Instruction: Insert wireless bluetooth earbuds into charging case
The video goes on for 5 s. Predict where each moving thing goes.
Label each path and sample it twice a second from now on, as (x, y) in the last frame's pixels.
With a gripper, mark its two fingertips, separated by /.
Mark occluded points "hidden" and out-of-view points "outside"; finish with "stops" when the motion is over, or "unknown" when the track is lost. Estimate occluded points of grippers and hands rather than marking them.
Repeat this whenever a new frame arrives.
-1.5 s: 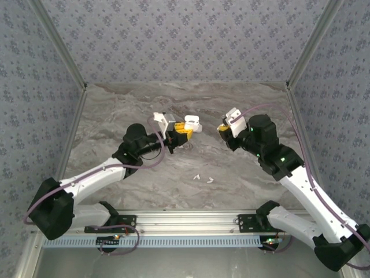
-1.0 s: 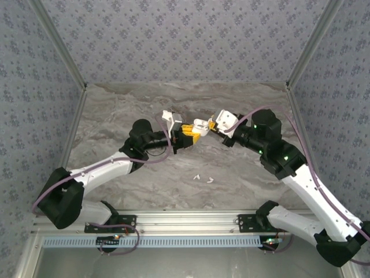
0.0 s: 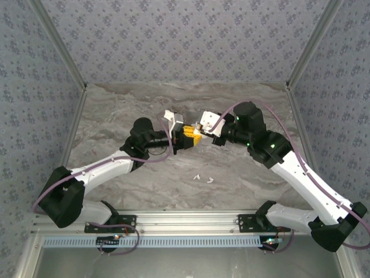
white charging case: (201, 129) (201, 129) (201, 130) (200, 126) (199, 123) (198, 120) stops
white earbud: (198, 129) (199, 129) (199, 130) (199, 126) (198, 123) stops
robot's left gripper: (201, 132)/(202, 135) (201, 133)/(202, 136) (201, 133)/(202, 136) (200, 131)/(201, 134) (198, 126)/(199, 129) (197, 123)/(198, 126) stops
robot's right gripper: (199, 125)/(201, 120) (199, 128)/(201, 122) (199, 130)/(201, 122) (202, 123)/(210, 106) (211, 112)/(219, 105) (206, 111)/(213, 109) (198, 113)/(206, 112) (195, 114)/(202, 112) (194, 115)/(200, 114) stops

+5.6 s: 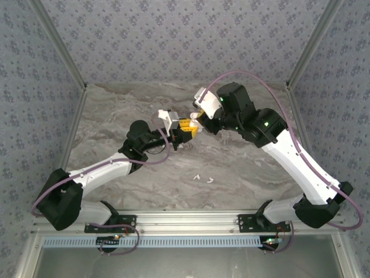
white charging case: (197, 120) (197, 122) (197, 122) (197, 122) (197, 122) (198, 121) (198, 121) (199, 121) (200, 123) (199, 128) (195, 140)
robot's left gripper: (197, 123)/(198, 126) (197, 124)/(199, 127) (197, 125)/(199, 128) (197, 125)/(199, 128) (197, 125)/(199, 128) (198, 123)/(199, 126) (198, 123)/(199, 126) (199, 123)/(200, 126) (199, 124)/(201, 126) (198, 130)/(200, 131) (196, 141)/(198, 140)
robot's right gripper: (198, 114)/(201, 111) (194, 116)/(196, 111) (193, 118)/(195, 113) (190, 119)/(193, 114) (189, 119)/(197, 107) (204, 113)/(218, 100) (195, 121)/(203, 112) (199, 125)/(207, 114) (214, 121)/(232, 111) (228, 120)/(247, 120) (227, 119)/(246, 120)

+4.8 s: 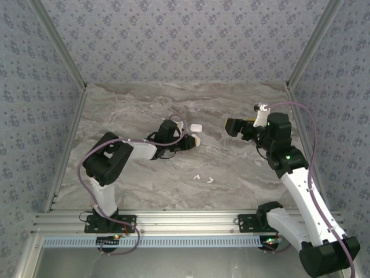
white charging case: hidden hidden (160, 142) (160, 142) (160, 142) (161, 140) (166, 134) (174, 128) (182, 122) (187, 120) (189, 123)
robot's left gripper: (196, 141)/(198, 141) (193, 143)/(199, 141) (182, 130)/(192, 127) (134, 119)/(150, 114) (116, 129)/(133, 121) (116, 129)/(133, 120) (125, 128)/(141, 122) (156, 113)/(166, 117) (181, 115)/(185, 119) (187, 117)/(189, 119) (188, 119)/(189, 120)
robot's right gripper: (228, 119)/(246, 119) (227, 119)/(246, 120) (221, 123)/(239, 122) (178, 142)/(194, 131) (157, 147)/(168, 134) (158, 147)/(164, 139) (167, 136)/(172, 129) (187, 121)/(192, 113) (187, 125)/(192, 116) (187, 125)/(192, 116) (189, 127)/(199, 110)

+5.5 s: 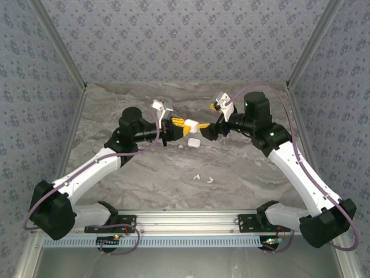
white charging case: (191, 126) (191, 124) (187, 123) (179, 122) (175, 120) (174, 120) (174, 120) (174, 120) (177, 123) (183, 129) (185, 130)
white earbud: (197, 177) (197, 177) (197, 177) (197, 177) (197, 177) hidden hidden hidden (199, 142) (194, 122) (184, 127)
robot's left gripper: (189, 123)/(190, 125) (188, 121)/(189, 124) (188, 123)/(189, 125) (177, 123)/(179, 125) (173, 121)/(175, 122) (171, 121)/(174, 123) (171, 121)/(174, 123) (171, 121)/(173, 123) (173, 123)/(175, 125) (181, 130)/(182, 133) (183, 130)/(184, 133)
robot's right gripper: (198, 125)/(210, 107) (195, 121)/(205, 106) (197, 114)/(209, 101) (209, 135)/(220, 132) (198, 170)/(208, 168) (193, 176)/(201, 174) (194, 176)/(199, 175) (195, 176)/(198, 175) (203, 137)/(206, 135) (192, 122)/(195, 118) (183, 127)/(186, 124)

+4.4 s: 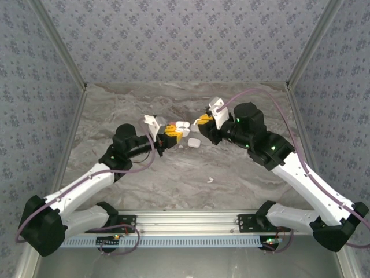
white charging case: (183, 129) (185, 130) (185, 130) (185, 130) (184, 128) (169, 120) (162, 116) stops
white earbud: (196, 121) (184, 127) (183, 127) (182, 128) (181, 128) (166, 122) (159, 119) stops
robot's left gripper: (180, 129)/(181, 131) (183, 130)/(184, 133) (183, 130)/(184, 133) (184, 131)/(185, 133) (183, 129)/(184, 131) (167, 123)/(169, 125) (159, 119)/(161, 121) stops
robot's right gripper: (197, 121)/(200, 118) (183, 127)/(186, 124) (183, 127)/(186, 124) (182, 131)/(184, 126) (186, 126)/(193, 117) (208, 134)/(219, 131) (203, 173)/(218, 170) (203, 179)/(218, 173) (207, 181)/(220, 176) (211, 182)/(221, 179) (207, 178)/(217, 175)

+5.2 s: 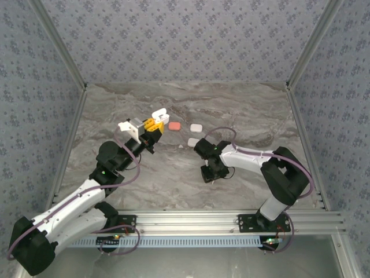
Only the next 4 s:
white charging case: (161, 116) (169, 118) (177, 120) (185, 122) (187, 124) (186, 123) (186, 123) (186, 120) (187, 116)
white earbud: (158, 119) (166, 120) (173, 122) (181, 123) (183, 125) (183, 123) (182, 123) (183, 121) (183, 118)
white earbud: (212, 182) hidden hidden hidden (192, 118) (188, 121) (188, 121) (189, 119) (189, 117)
robot's left gripper: (159, 119)/(161, 121) (158, 119)/(161, 121) (168, 121)/(170, 123) (182, 123)/(183, 125) (185, 124)/(186, 127) (184, 124)/(186, 126) (184, 123)/(186, 125) (184, 122)/(186, 124) (185, 118)/(186, 120)
robot's right gripper: (207, 179)/(215, 177) (209, 179)/(213, 177) (208, 150)/(213, 148) (203, 113)/(209, 110) (192, 114)/(197, 110) (189, 118)/(194, 114) (187, 121)/(193, 116) (192, 116)/(204, 109) (193, 119)/(203, 113)

